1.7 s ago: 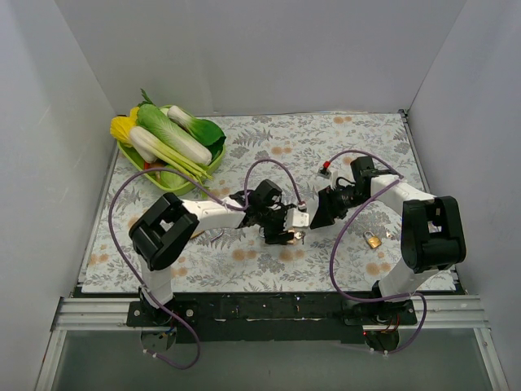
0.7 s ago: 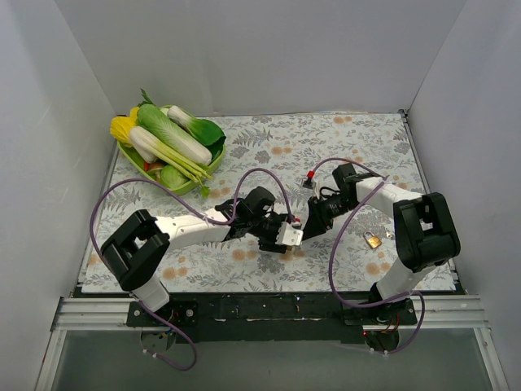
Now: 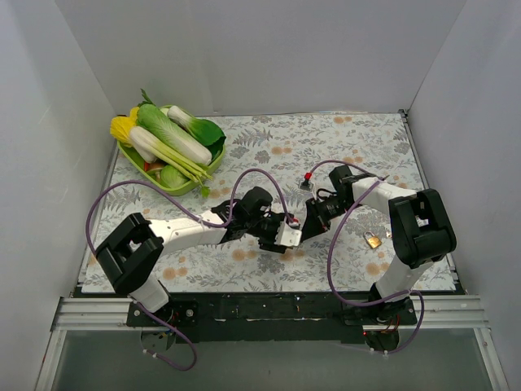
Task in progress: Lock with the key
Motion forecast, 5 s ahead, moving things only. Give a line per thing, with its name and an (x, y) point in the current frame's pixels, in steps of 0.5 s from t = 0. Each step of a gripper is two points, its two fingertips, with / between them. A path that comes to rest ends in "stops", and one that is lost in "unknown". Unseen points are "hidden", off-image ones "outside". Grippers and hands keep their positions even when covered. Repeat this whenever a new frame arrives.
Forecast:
large brass padlock with long shackle: hidden hidden (267, 229) (267, 231) (290, 235) (292, 236) (296, 237) (305, 238) (314, 239) (321, 236) (328, 238)
small silver key with ring: hidden hidden (334, 240) (347, 242) (349, 243) (349, 243) (349, 243) hidden hidden hidden hidden
robot's left gripper: (291, 230)/(287, 246) (292, 225)/(288, 242) (279, 218)/(277, 234) (280, 227)/(276, 243) (297, 233)/(289, 248) (305, 237)/(294, 250) (307, 234)/(297, 248) (305, 234)/(296, 249) (279, 200)/(275, 230) (259, 196)/(263, 229) (250, 193)/(260, 223)
robot's right gripper: (298, 238)/(298, 238) (307, 237)/(307, 237) (345, 239)/(345, 239) (349, 242)/(353, 240) (339, 237)/(345, 232) (314, 238)/(317, 235) (301, 239)/(304, 236) (303, 241)/(303, 241) (324, 244)/(325, 244) (326, 245)/(326, 245) (330, 245)/(332, 246)

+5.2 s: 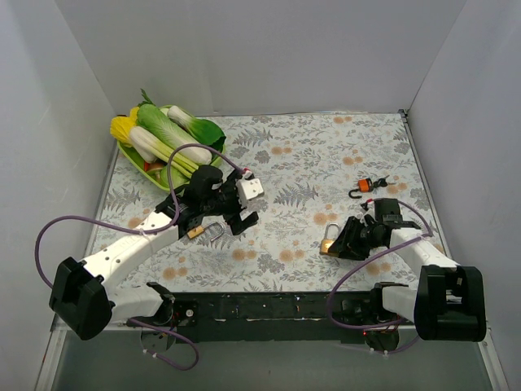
large brass padlock with long shackle: (331, 240) (332, 242) (333, 242) (334, 243) (331, 245) (325, 247) (321, 247) stops
large wide brass padlock: (203, 229) (203, 229) (203, 229) (203, 229) (203, 229) (203, 229) (203, 229) (203, 229) (203, 229) (214, 226) (245, 182)
small silver key: hidden (182, 232) (182, 232) (182, 232) (182, 232) (182, 232) (182, 232) (182, 232) (182, 232) hidden (225, 201)
robot's left gripper: (246, 193)/(257, 222) (236, 194)/(251, 220) (236, 194)/(251, 219) (236, 201)/(252, 220) (228, 197)/(245, 213) (212, 198)/(229, 211) (198, 213)/(215, 229) (185, 213)/(201, 233) (189, 217)/(203, 237) (200, 223)/(211, 234) (236, 183)/(253, 180)
robot's right gripper: (330, 249)/(339, 255) (336, 231)/(351, 234) (322, 231)/(335, 222) (322, 250)/(330, 236) (323, 255)/(329, 243) (317, 261)/(320, 250) (314, 263)/(317, 241) (304, 225)/(315, 201) (310, 196)/(328, 179) (316, 188)/(334, 178) (309, 183)/(325, 178)

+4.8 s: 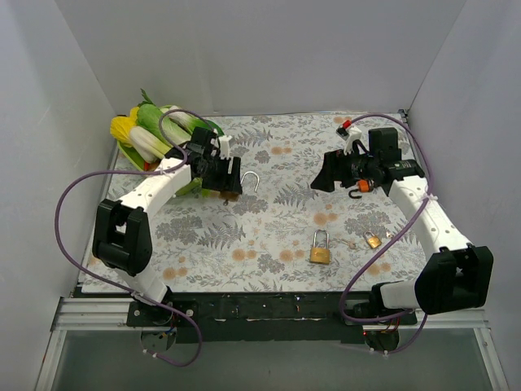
large wide brass padlock: (239, 186) (258, 175) (275, 167) (276, 170) (278, 174) (279, 184) (279, 196) (278, 196) (278, 193) (278, 194) (277, 199)
small silver key: (225, 201) hidden hidden hidden (281, 190) (292, 197) (300, 204) (300, 205) hidden hidden hidden
robot's left gripper: (225, 191)/(241, 193) (256, 181)/(271, 170) (269, 181)/(280, 164) (271, 185)/(282, 169) (271, 185)/(282, 168) (225, 151)/(243, 147) (249, 169)/(253, 196) (265, 196)/(265, 202) (266, 199)/(266, 201) (269, 200)/(269, 202) (277, 208)/(277, 210)
robot's right gripper: (312, 184)/(329, 178) (293, 187)/(309, 183) (270, 184)/(289, 183) (271, 176)/(282, 177) (273, 177)/(275, 177) (284, 185)/(285, 185) (283, 202)/(282, 201) (284, 195)/(283, 193) (286, 195)/(286, 192) (284, 195)/(284, 193) (279, 201)/(279, 198)

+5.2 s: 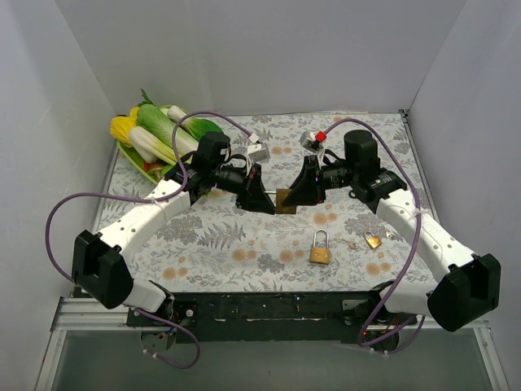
large wide brass padlock: (277, 200) (279, 209) (281, 209) (282, 206) (279, 209) (277, 212) (284, 201) (294, 173) (283, 172) (277, 172) (273, 174)
robot's left gripper: (278, 210)/(278, 212) (274, 207)/(274, 219) (264, 204)/(265, 218) (267, 212)/(267, 213) (269, 214)/(269, 215) (271, 216)/(271, 218) (263, 194)/(267, 203) (247, 180)/(261, 162) (267, 182)/(280, 157) (269, 181)/(282, 156) (269, 186)/(281, 161)
robot's right gripper: (279, 201)/(279, 199) (281, 205)/(281, 203) (285, 206)/(285, 203) (284, 202)/(284, 199) (282, 206)/(282, 204) (278, 211)/(278, 208) (287, 199)/(288, 197) (297, 171)/(299, 170) (278, 169)/(281, 168) stops

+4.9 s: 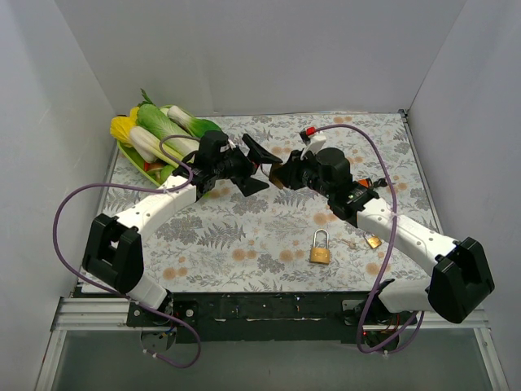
large wide brass padlock: (274, 173) (273, 175) (273, 175) (258, 188) (255, 197) (256, 201) (257, 202) (257, 202) (259, 201) (248, 188) (252, 205)
small silver key: hidden hidden hidden (272, 195) (270, 204) (270, 209) (271, 209) (271, 209) (273, 210) (277, 219) (288, 239)
robot's left gripper: (269, 184)/(282, 160) (272, 183)/(281, 165) (272, 183)/(281, 165) (258, 197)/(267, 178) (255, 205)/(264, 187) (256, 210)/(265, 192) (256, 211)/(266, 192) (257, 211)/(267, 193) (257, 209)/(267, 191) (247, 196)/(257, 179) (245, 217)/(256, 200)
robot's right gripper: (275, 170)/(278, 169) (274, 171)/(277, 170) (274, 172)/(277, 171) (268, 172)/(281, 168) (271, 200)/(278, 197) (268, 206)/(274, 203) (270, 208)/(272, 208) (270, 209)/(272, 208) (273, 207)/(273, 207) (281, 218)/(281, 218) (296, 246)/(296, 246)

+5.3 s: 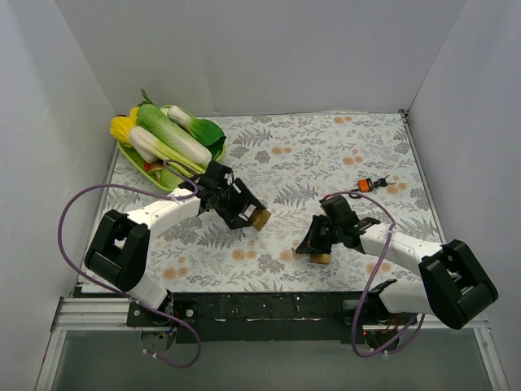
large wide brass padlock: (255, 216) (259, 230) (258, 245) (262, 248) (267, 250) stops
robot's left gripper: (251, 223)/(263, 207) (256, 236)/(271, 222) (250, 252)/(269, 243) (256, 254)/(275, 248) (254, 256)/(282, 247) (257, 204)/(284, 199) (233, 159)/(249, 157) (243, 164)/(251, 170) (243, 170)/(251, 176) (243, 170)/(251, 175) (234, 156)/(250, 159)
robot's right gripper: (297, 250)/(297, 250) (295, 253)/(299, 255) (290, 224)/(297, 225) (297, 215)/(306, 214) (298, 205)/(314, 203) (311, 183)/(332, 174) (353, 180)/(367, 163) (369, 187)/(370, 166) (369, 193)/(366, 174) (365, 192)/(364, 183) (354, 178)/(354, 167)

